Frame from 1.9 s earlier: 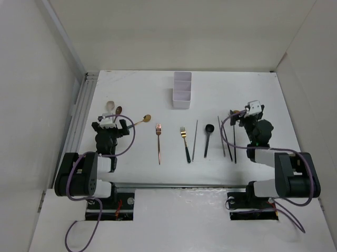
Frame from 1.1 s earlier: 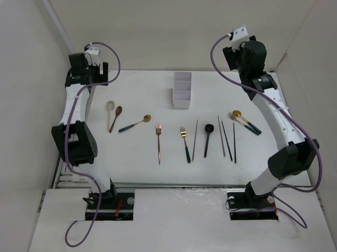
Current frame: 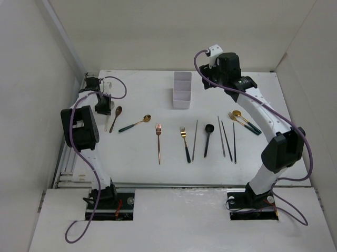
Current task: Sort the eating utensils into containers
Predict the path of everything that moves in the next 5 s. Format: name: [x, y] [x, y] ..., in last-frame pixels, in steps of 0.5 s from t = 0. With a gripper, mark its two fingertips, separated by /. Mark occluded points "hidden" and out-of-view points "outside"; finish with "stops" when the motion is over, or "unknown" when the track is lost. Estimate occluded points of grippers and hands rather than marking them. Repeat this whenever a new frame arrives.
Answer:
beige spoon: [109, 114] [110, 98] [122, 55] [150, 49] [155, 57] [160, 60] [175, 59] [189, 57] [189, 62] [188, 66] [183, 71]
robot's left gripper: [108, 114]/[110, 114] [110, 109]/[111, 109] [127, 43]/[129, 44] [153, 53]/[154, 53] [155, 59]/[156, 59] [157, 63]/[159, 64] [146, 66]/[162, 69] [125, 79]/[144, 80] [121, 82]/[140, 82] stops
robot's right gripper: [203, 80]/[214, 75] [204, 83]/[215, 78] [166, 72]/[178, 62] [147, 73]/[157, 63] [151, 67]/[156, 63] [151, 72]/[151, 72] [165, 64]/[166, 64] [182, 63]/[183, 63] [183, 64]/[183, 64] [181, 67]/[185, 65] [183, 72]/[190, 69]

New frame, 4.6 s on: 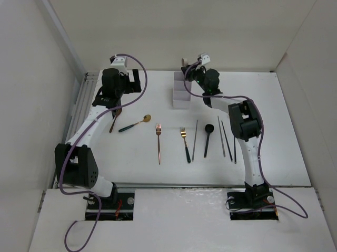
beige spoon: [185, 68] [182, 72] [180, 76] [179, 78] [179, 78] [179, 78] hidden hidden hidden [179, 78] [179, 78]
dark brown wooden spoon: [116, 118] [116, 118] [116, 118] [116, 117] [117, 113] [123, 78] [146, 55] [154, 62] [171, 60] [191, 63] [189, 65]
robot's left gripper: [120, 81]/[139, 81] [120, 83]/[139, 83] [103, 99]/[119, 102] [108, 117]/[120, 121] [117, 118]/[117, 118] [123, 82]/[124, 82] [146, 54]/[147, 54] [153, 62]/[154, 62] [142, 62]/[159, 68] [131, 72]/[150, 76] [129, 74]/[148, 78]
robot's right gripper: [181, 68]/[185, 66] [184, 69]/[192, 66] [195, 65]/[205, 60] [191, 77]/[199, 72] [192, 80]/[200, 75] [182, 82]/[189, 76] [148, 77]/[153, 69] [148, 70]/[148, 69] [171, 65]/[172, 64] [186, 69]/[187, 69] [185, 67]/[185, 66]

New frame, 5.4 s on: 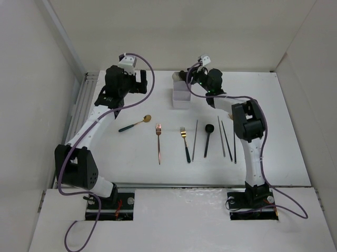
gold spoon with green handle: [136, 123] [136, 123] [136, 123] [136, 122] [130, 84] [148, 57] [152, 63] [174, 57] [189, 62] [189, 65] [186, 72]
robot's left gripper: [128, 78]/[147, 82] [131, 109]/[139, 119] [130, 123]/[134, 132] [133, 124]/[133, 125] [129, 90]/[130, 91] [150, 59]/[151, 60] [154, 65]/[155, 66] [147, 63]/[161, 73] [138, 69]/[154, 75] stops
robot's right gripper: [180, 72]/[187, 69] [184, 64]/[192, 57] [182, 70]/[191, 62] [183, 70]/[191, 62] [173, 72]/[181, 62] [150, 76]/[155, 63] [148, 74]/[149, 70] [158, 70]/[159, 68] [186, 71]/[187, 70] [184, 69]/[186, 67] [183, 74]/[187, 71]

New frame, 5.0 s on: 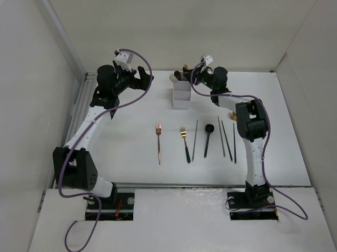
gold spoon with green handle: [186, 73] [180, 74] [176, 75] stops
copper fork: [158, 143] [158, 143] [158, 143] [158, 143] [157, 143] [152, 139] [148, 106] [153, 70] [156, 71] [158, 77] [188, 64]
robot's left gripper: [137, 71]/[153, 76] [136, 82]/[153, 88] [148, 115]/[158, 128] [152, 133]/[160, 141] [150, 137]/[160, 145] [153, 138]/[154, 138] [147, 113]/[148, 113] [153, 69]/[153, 69] [159, 73]/[160, 73] [159, 76]/[160, 77] [150, 77]/[165, 85]
robot's right gripper: [183, 74]/[187, 71] [198, 60]/[211, 49] [196, 81]/[213, 73] [193, 92]/[212, 85] [195, 103]/[214, 97] [201, 100]/[220, 95] [182, 103]/[197, 90] [157, 84]/[167, 69] [155, 83]/[160, 73] [156, 81]/[156, 80] [183, 67]/[183, 67]

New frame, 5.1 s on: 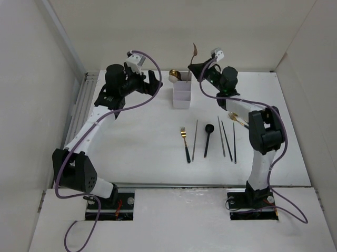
copper fork: [192, 62] [191, 68] [176, 79] stops
black spoon: [208, 139] [208, 139] [208, 139] [208, 139] [208, 139] [208, 139] [209, 136] [207, 123] [189, 63] [181, 66] [181, 72]
robot's left gripper: [147, 76]/[163, 83] [143, 81]/[159, 85] [141, 79]/[157, 84] [142, 85]/[158, 89] [133, 92]/[151, 96] [131, 105]/[149, 110] [131, 105]/[149, 111] [132, 106]/[149, 111] [133, 100]/[150, 105] [132, 96]/[150, 100] [132, 95]/[149, 99]
robot's right gripper: [188, 66]/[188, 66] [189, 71]/[189, 71] [184, 79]/[188, 77] [185, 76]/[189, 73] [194, 94]/[202, 92] [202, 136]/[210, 135] [206, 139]/[206, 139] [208, 128]/[208, 128] [185, 52]/[185, 52] [179, 64]/[179, 64] [177, 77]/[185, 67]

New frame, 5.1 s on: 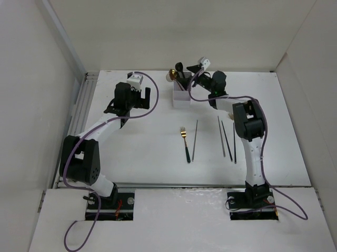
gold spoon with green handle: hidden [246, 121] [246, 121] [246, 121] [246, 121] [246, 121] [247, 121] [249, 120] [227, 67] [181, 58] [182, 59]
gold fork with green handle: [243, 124] [243, 124] [243, 124] [243, 124] [243, 124] [243, 124] [242, 125] [237, 128] stops
robot's left gripper: [132, 95]/[149, 99] [132, 95]/[150, 100] [133, 100]/[151, 106] [132, 102]/[149, 109] [131, 106]/[148, 113] [131, 106]/[148, 113] [131, 106]/[148, 113] [131, 106]/[148, 113] [132, 108]/[148, 114] [131, 106]/[148, 111] [129, 104]/[147, 108]
robot's right gripper: [177, 78]/[186, 68] [186, 59]/[198, 46] [207, 57]/[229, 45] [224, 87]/[241, 80] [242, 108]/[250, 105] [244, 118]/[251, 115] [246, 126]/[252, 123] [252, 124]/[252, 123] [232, 76]/[233, 76] [180, 64]/[180, 64] [181, 63]/[181, 63]

